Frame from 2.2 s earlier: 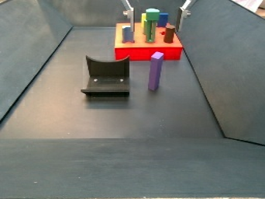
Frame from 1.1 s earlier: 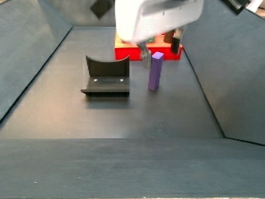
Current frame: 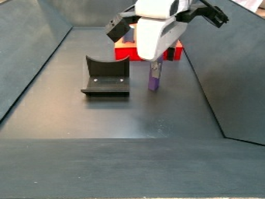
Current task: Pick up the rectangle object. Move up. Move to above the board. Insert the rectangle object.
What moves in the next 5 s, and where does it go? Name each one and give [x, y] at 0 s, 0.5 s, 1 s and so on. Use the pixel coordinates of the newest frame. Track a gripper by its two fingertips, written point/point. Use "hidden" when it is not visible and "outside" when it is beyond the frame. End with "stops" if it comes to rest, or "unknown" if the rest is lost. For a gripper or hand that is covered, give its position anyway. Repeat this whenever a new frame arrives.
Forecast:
purple rectangular block: [156, 71] [156, 71] [155, 71] [154, 71] [153, 69] [153, 55] [152, 34] [148, 13] hidden hidden hidden
gripper: [157, 75]/[169, 61] [147, 73]/[160, 59] [151, 74]/[157, 68] [151, 73]/[156, 67] [148, 71]/[154, 65] [148, 58]/[154, 52] [146, 37]/[153, 31] [142, 7]/[150, 2] outside outside outside

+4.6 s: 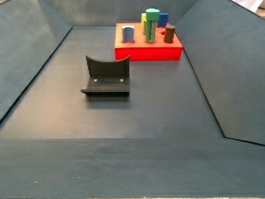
purple rectangular block: hidden hidden hidden hidden hidden [127, 0] [130, 1] [131, 5] [130, 8] [127, 11] [128, 13]
gripper: outside outside outside outside outside outside outside [126, 0]/[136, 1] [125, 3]/[135, 3] [122, 6]/[131, 7] [122, 8]/[132, 9]

